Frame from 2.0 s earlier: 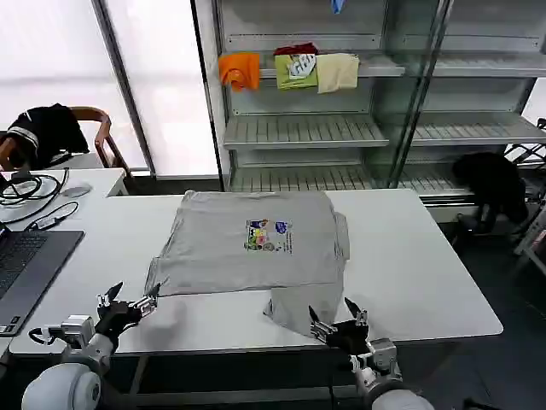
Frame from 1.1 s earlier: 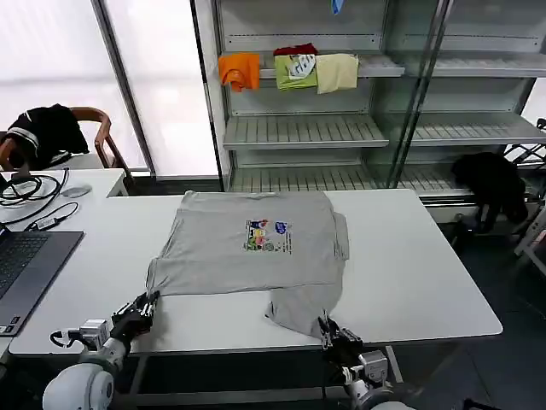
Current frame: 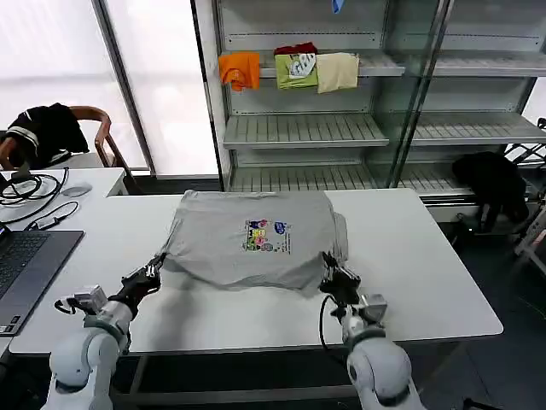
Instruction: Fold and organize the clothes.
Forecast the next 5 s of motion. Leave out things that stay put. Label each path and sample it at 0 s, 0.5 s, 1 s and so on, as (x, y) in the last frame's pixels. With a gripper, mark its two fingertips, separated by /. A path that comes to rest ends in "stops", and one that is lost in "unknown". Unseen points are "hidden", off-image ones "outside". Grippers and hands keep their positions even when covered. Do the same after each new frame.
grey printed shirt: (257, 240) (255, 229) (255, 228) (255, 226) (255, 226) (255, 226) (255, 226) (256, 227) (254, 231) (252, 249) (247, 273)
robot's left gripper: (162, 251)/(162, 251) (164, 229)/(164, 229) (163, 226)/(163, 226) (152, 230)/(177, 227) (151, 241)/(177, 240) (156, 249)/(182, 248) (172, 251)/(172, 251) (172, 253)/(172, 253) (165, 254)/(165, 254) (155, 281)/(155, 281) (138, 307)/(138, 307)
robot's right gripper: (321, 234)/(321, 234) (311, 210)/(311, 210) (309, 204)/(309, 204) (300, 195)/(325, 194) (310, 214)/(335, 211) (321, 241)/(346, 237) (337, 250)/(337, 250) (333, 251)/(333, 251) (335, 255)/(335, 255) (332, 280)/(332, 280) (337, 311)/(337, 311)

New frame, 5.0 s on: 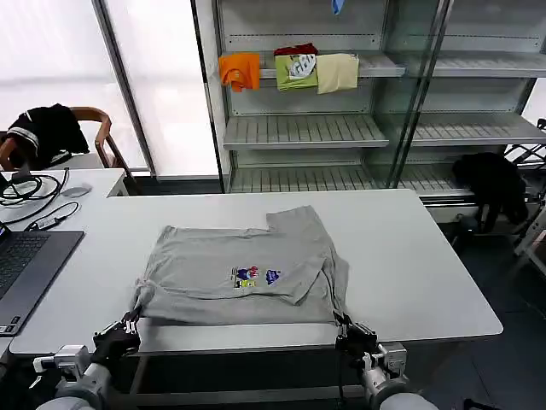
grey printed shirt: (247, 273) (246, 280) (244, 281) (241, 281) (241, 281) (241, 281) (240, 281) (239, 281) (240, 281) (238, 279) (235, 286)
robot's left gripper: (138, 307)/(138, 307) (120, 318)/(145, 315) (93, 309)/(130, 303) (114, 258)/(148, 256) (147, 228)/(175, 229) (154, 231)/(175, 232) (163, 237)/(164, 237) (166, 240)/(166, 240) (169, 240)/(170, 240) (165, 229)/(165, 229) (159, 223)/(159, 223)
robot's right gripper: (337, 311)/(337, 311) (323, 320)/(353, 317) (323, 298)/(353, 295) (306, 235)/(335, 233) (296, 212)/(321, 210) (297, 211)/(320, 209) (298, 216)/(321, 213) (309, 221)/(309, 221) (306, 225)/(306, 225) (303, 215)/(303, 215) (302, 215)/(302, 215)

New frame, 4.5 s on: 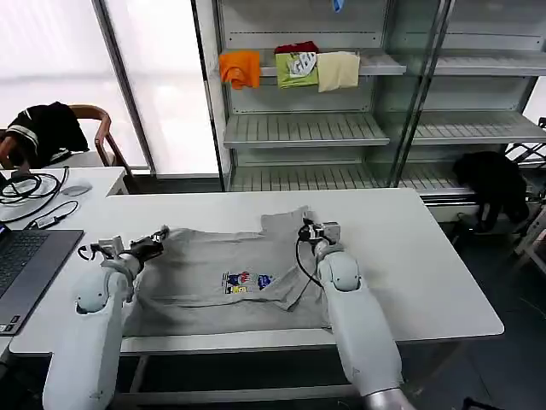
grey printed shirt: (238, 279) (235, 286) (231, 292) (230, 296) (231, 299) (232, 300) (232, 300) (233, 300) (235, 300) (222, 298) (155, 291)
robot's left gripper: (165, 229)/(165, 229) (159, 223)/(159, 223) (152, 240)/(153, 240) (150, 258)/(150, 258) (150, 271)/(150, 271) (134, 277)/(159, 278) (122, 276)/(150, 275) (130, 293)/(138, 292) (139, 296)/(139, 296) (135, 293)/(135, 293) (42, 260)/(42, 260)
robot's right gripper: (303, 215)/(303, 215) (302, 215)/(302, 215) (312, 235)/(312, 235) (314, 257)/(314, 257) (321, 272)/(321, 272) (311, 280)/(338, 275) (330, 264)/(359, 262) (334, 243)/(362, 244) (337, 239)/(365, 240) (339, 235)/(367, 237) (334, 235)/(362, 236)

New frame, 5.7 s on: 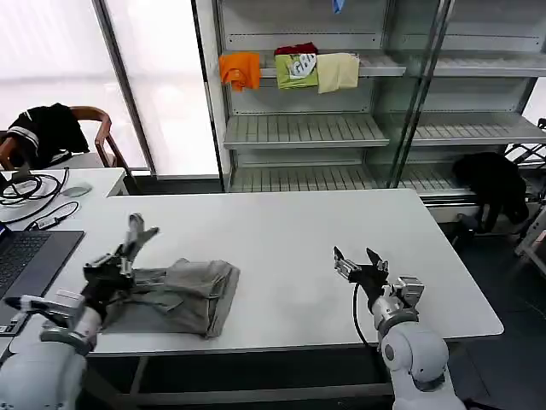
grey printed shirt: (165, 290) (177, 296) (182, 299) (183, 299) (183, 299) (185, 299) (131, 282) (77, 266) (23, 249) (93, 258) (163, 266)
robot's left gripper: (125, 239)/(126, 239) (196, 259)/(196, 259) (210, 265)/(240, 275) (163, 250)/(197, 256) (124, 279)/(155, 277) (137, 291)/(140, 291) (144, 291)/(144, 291) (94, 266)/(95, 266) (11, 214)/(12, 214) (147, 265)/(148, 265) (215, 256)/(230, 262)
robot's right gripper: (337, 244)/(365, 244) (338, 248)/(366, 249) (335, 248)/(363, 248) (330, 249)/(358, 249) (332, 250)/(360, 250) (332, 250)/(360, 250) (334, 249)/(361, 249) (331, 250)/(359, 250) (330, 252)/(358, 252) (342, 260)/(369, 260) (336, 257)/(364, 256)

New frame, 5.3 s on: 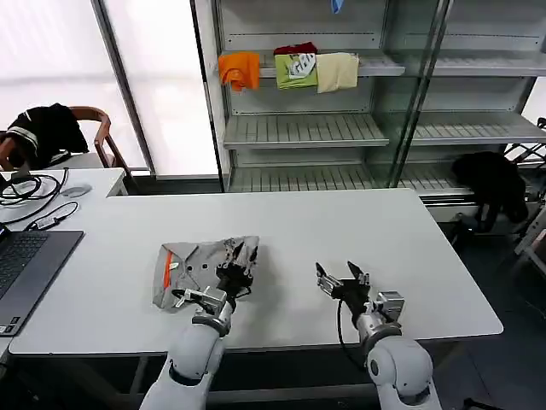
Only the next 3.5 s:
grey printed shirt: (205, 272) (210, 272) (210, 272) (211, 273) (231, 278) (249, 282) stops
robot's left gripper: (233, 243)/(261, 253) (216, 219)/(246, 225) (142, 221)/(175, 222) (115, 224)/(148, 222) (106, 233)/(139, 231) (114, 244)/(147, 242) (120, 257)/(151, 252) (138, 266)/(167, 262)
robot's right gripper: (323, 259)/(351, 258) (274, 263)/(300, 262) (258, 276)/(258, 276) (256, 279)/(256, 279) (285, 276)/(285, 276) (297, 292)/(324, 289) (343, 272)/(373, 264) (358, 263)/(388, 255)

